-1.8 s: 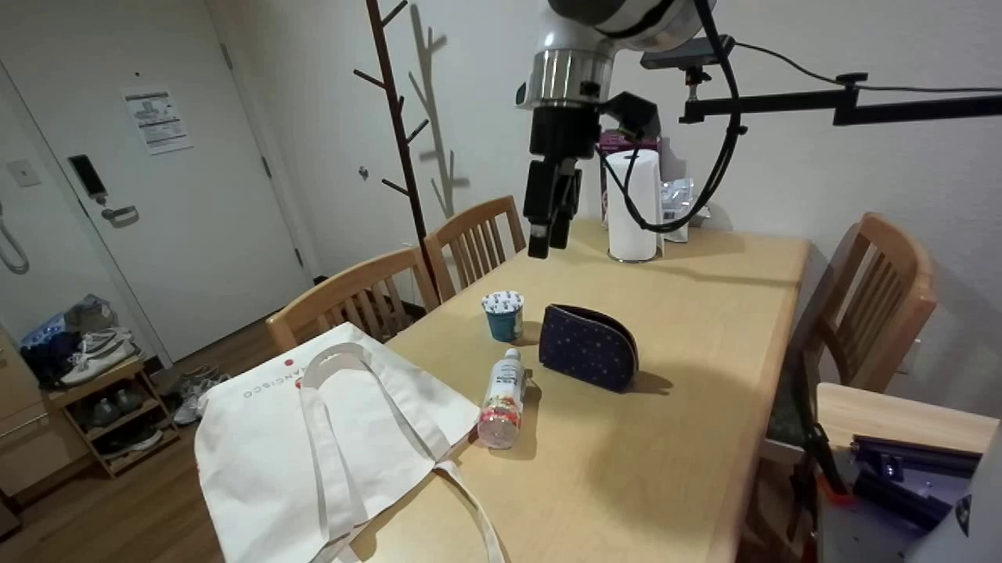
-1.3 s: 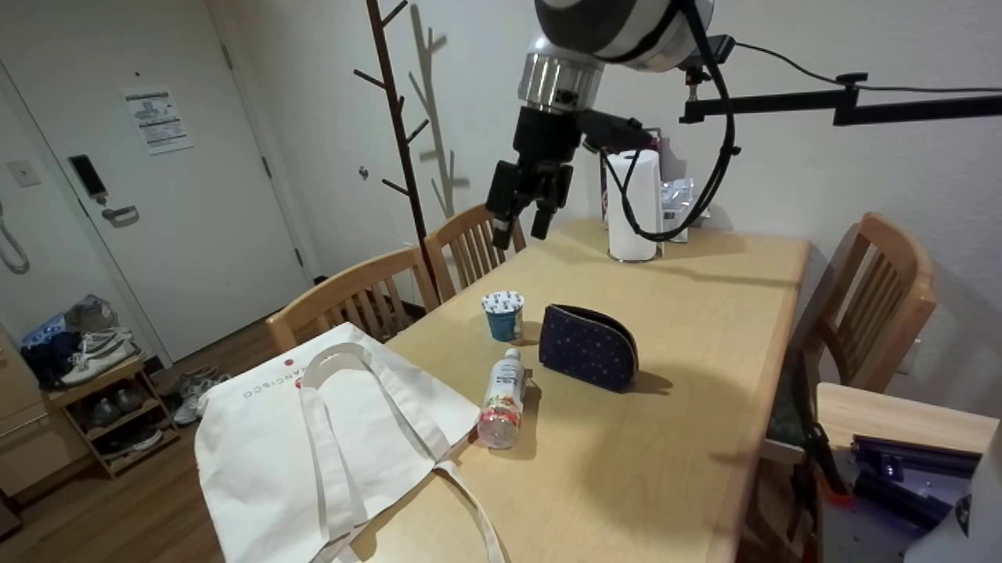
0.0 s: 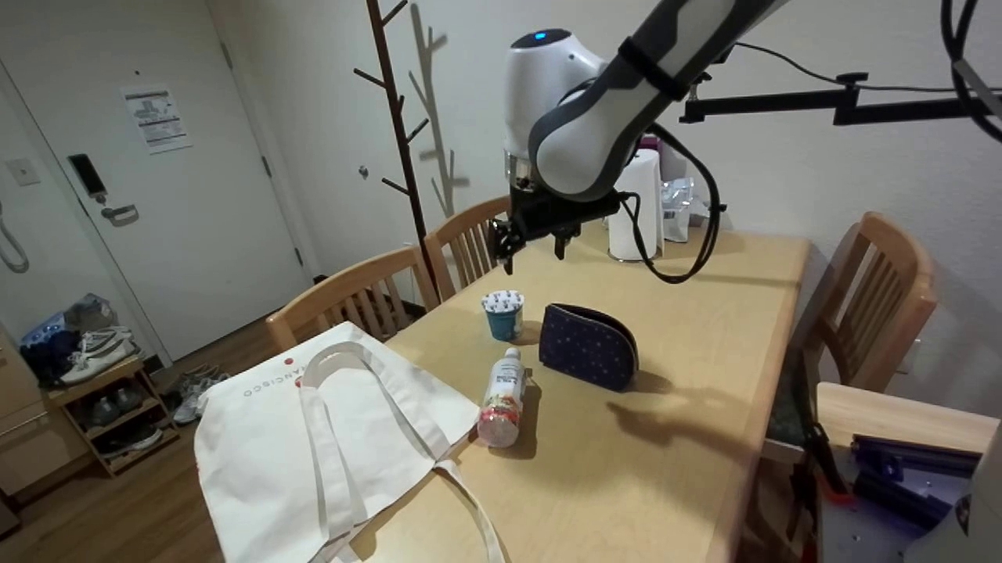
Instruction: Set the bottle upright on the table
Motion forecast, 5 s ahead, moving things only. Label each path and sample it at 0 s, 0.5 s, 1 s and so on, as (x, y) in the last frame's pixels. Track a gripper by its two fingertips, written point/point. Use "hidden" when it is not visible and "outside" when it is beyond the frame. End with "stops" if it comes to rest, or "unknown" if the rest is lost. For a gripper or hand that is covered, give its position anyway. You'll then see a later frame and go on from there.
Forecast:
gripper: (563, 257)/(516, 272) (571, 254)/(524, 267) (504, 291)/(457, 292) (461, 338)/(414, 334) (492, 331)/(447, 333) (497, 331)/(453, 332) (516, 336)/(472, 339) (524, 348)/(479, 350) (546, 354)/(502, 354) (560, 345)/(518, 346) (550, 345)/(508, 341)

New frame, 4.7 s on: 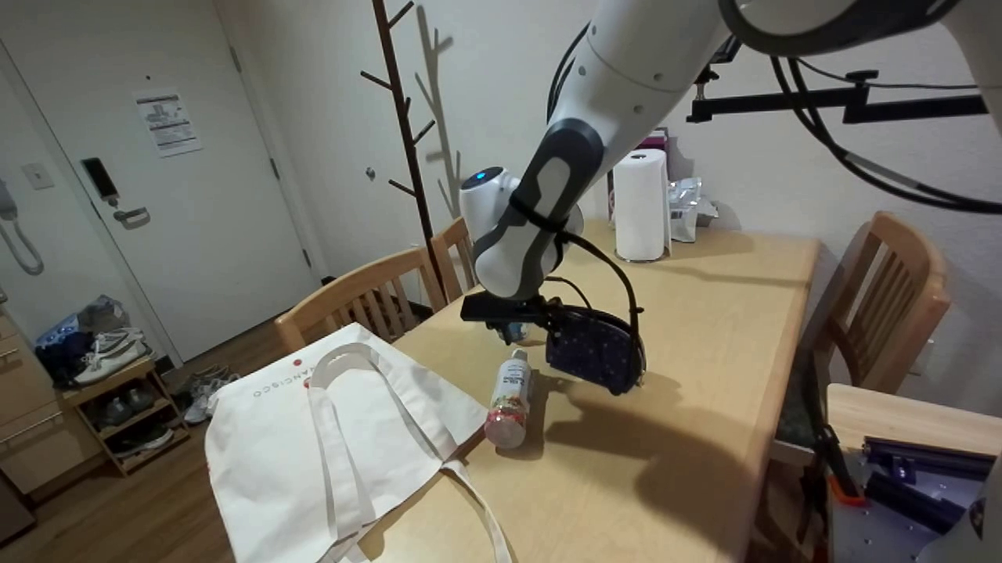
clear plastic bottle: (510, 402) (511, 402) (511, 402) (512, 402) (510, 407) (522, 365) (499, 335) (487, 330) (491, 341) (493, 337) (496, 330)
gripper: (555, 343)/(512, 341) (549, 349)/(507, 344) (548, 358)/(505, 351) (548, 365)/(514, 360) (540, 367)/(524, 365) (541, 323)/(525, 324) (503, 284)/(487, 287) (479, 278)/(462, 283) (481, 294)/(465, 299) (484, 278)/(468, 282) (491, 279)/(474, 283)

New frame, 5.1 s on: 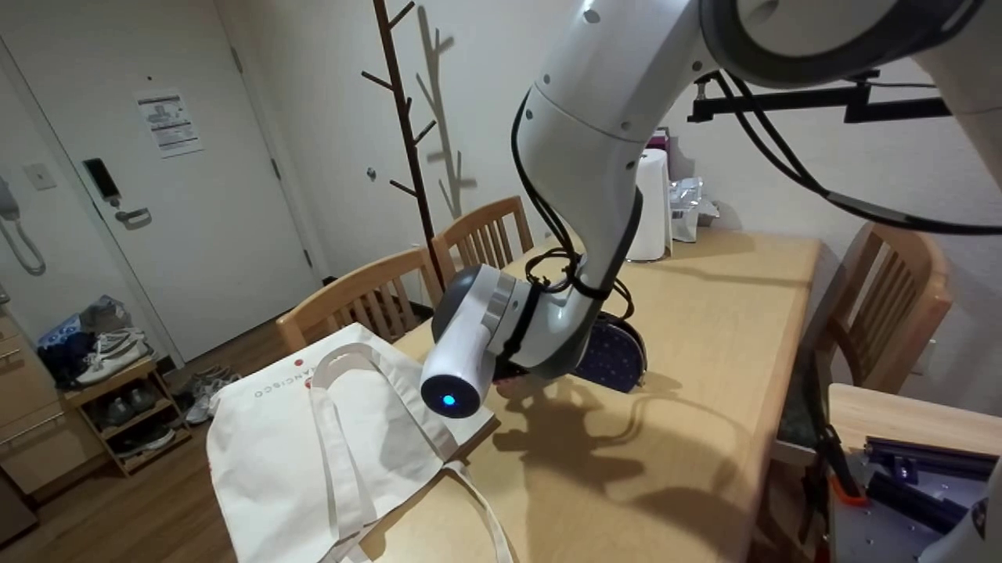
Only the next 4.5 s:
clear plastic bottle: (496, 328) (491, 320) (485, 311) (483, 325) stops
gripper: (491, 282)/(475, 286) (483, 254)/(466, 258) (479, 259)/(462, 262) (479, 287)/(462, 290) (477, 289)/(460, 291) (498, 339)/(473, 342) (533, 389)/(489, 394) (538, 408)/(490, 415) (570, 446)/(516, 457) (576, 421)/(523, 438)

